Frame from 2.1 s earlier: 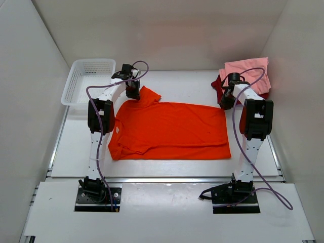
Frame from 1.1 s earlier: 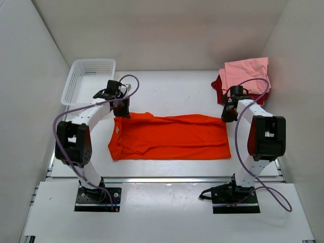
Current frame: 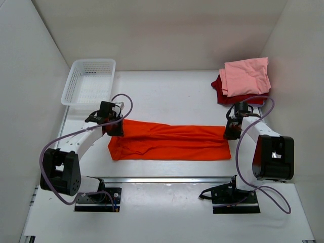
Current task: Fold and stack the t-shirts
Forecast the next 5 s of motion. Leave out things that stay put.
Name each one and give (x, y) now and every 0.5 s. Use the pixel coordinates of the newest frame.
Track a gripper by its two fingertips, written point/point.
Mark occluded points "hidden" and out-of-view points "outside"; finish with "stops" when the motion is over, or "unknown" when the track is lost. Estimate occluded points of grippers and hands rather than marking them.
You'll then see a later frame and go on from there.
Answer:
orange t-shirt: (169, 142) (169, 142) (170, 140) (176, 124) (170, 127) (165, 127) stops
robot's left gripper: (123, 134)/(123, 134) (123, 133)/(125, 133) (130, 142)/(131, 142) (151, 101)/(151, 101) (159, 94)/(159, 94) (159, 90)/(159, 90) (151, 94)/(156, 94) (139, 168)/(146, 168) (151, 172)/(155, 171) (147, 177)/(147, 177) (144, 162)/(144, 162)
robot's right gripper: (225, 138)/(227, 139) (223, 126)/(227, 126) (216, 131)/(217, 131) (212, 144)/(213, 145) (186, 159)/(187, 159) (180, 166)/(181, 166) (179, 150)/(184, 151) (188, 162)/(197, 164) (181, 168)/(186, 169) (183, 180)/(184, 181) (181, 166)/(182, 167)

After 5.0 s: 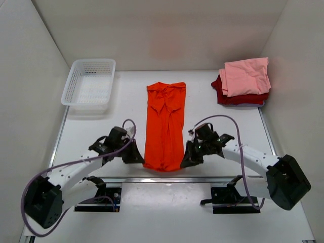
orange t-shirt: (165, 127) (165, 118) (165, 116) (165, 115) (165, 118) (164, 134) (165, 126) (164, 113) (164, 113) (154, 110) (180, 105)
robot's left gripper: (144, 162)/(144, 162) (147, 125)/(147, 125) (142, 124)/(145, 121) (145, 146)/(151, 143) (147, 143)/(147, 143) (142, 164)/(142, 164) (147, 127)/(147, 127) (146, 97)/(149, 94) (141, 111)/(142, 109) (134, 108)/(135, 106) (136, 111)/(138, 109)
robot's right gripper: (181, 166)/(182, 167) (181, 121)/(183, 123) (183, 134)/(188, 137) (178, 146)/(186, 150) (183, 144)/(184, 145) (184, 170)/(184, 170) (186, 133)/(187, 133) (191, 104)/(199, 109) (174, 114)/(185, 123) (168, 113)/(169, 114) (194, 100)/(195, 100)

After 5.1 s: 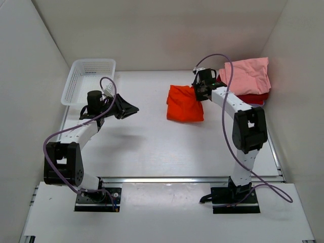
orange t-shirt: (185, 104) (221, 86) (238, 74) (242, 77) stops
robot's left gripper: (137, 111)/(138, 109) (138, 113)/(140, 111) (139, 115)/(141, 113) (142, 115)/(144, 113) (142, 116)/(144, 114) (142, 116)/(144, 114) (142, 117)/(144, 115) (142, 116)/(144, 113) (142, 117)/(144, 115) (142, 118)/(144, 116) (139, 117)/(145, 112)
robot's right gripper: (198, 99)/(199, 98) (234, 73)/(235, 72) (254, 62)/(256, 62) (261, 73)/(263, 74) (266, 73)/(267, 73) (258, 72)/(260, 73) (238, 75)/(239, 75) (233, 81)/(234, 81) (233, 68)/(234, 68) (236, 66)/(237, 66) (234, 59)/(243, 62)

